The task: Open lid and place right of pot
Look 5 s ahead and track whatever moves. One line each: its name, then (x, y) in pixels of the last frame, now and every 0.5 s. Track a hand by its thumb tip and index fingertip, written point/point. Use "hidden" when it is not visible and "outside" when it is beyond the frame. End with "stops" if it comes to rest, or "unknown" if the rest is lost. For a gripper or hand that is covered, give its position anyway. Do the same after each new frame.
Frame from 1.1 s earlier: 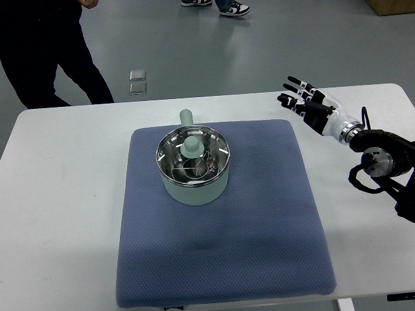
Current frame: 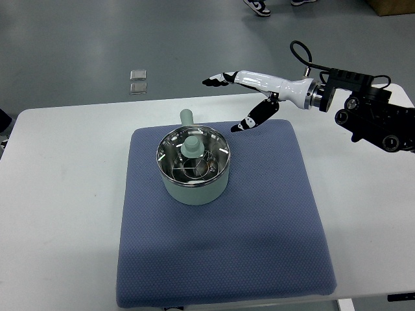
glass lid with green knob: (193, 155) (193, 155) (193, 155) (193, 155) (192, 155) (192, 155) (191, 153) (190, 149) (189, 144) (212, 138) (260, 143)
white and black robot hand: (231, 130)/(203, 82) (223, 138)/(186, 102) (215, 146)/(170, 121) (209, 150)/(162, 135) (204, 148)/(170, 141) (198, 147)/(178, 145) (198, 146)/(179, 146) (197, 141)/(178, 141) (196, 136)/(177, 136) (218, 130)/(201, 128) (268, 136)/(251, 132)

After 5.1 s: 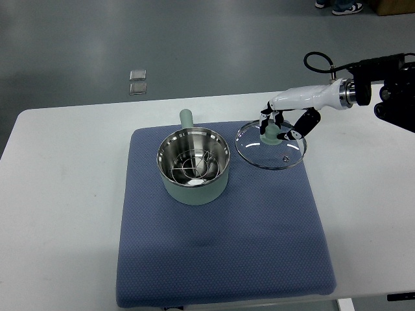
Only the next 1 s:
glass lid with green knob: (270, 144) (266, 176) (266, 176)
white and black robot hand: (278, 137)/(262, 133) (275, 167)/(241, 142) (265, 110)/(260, 73)

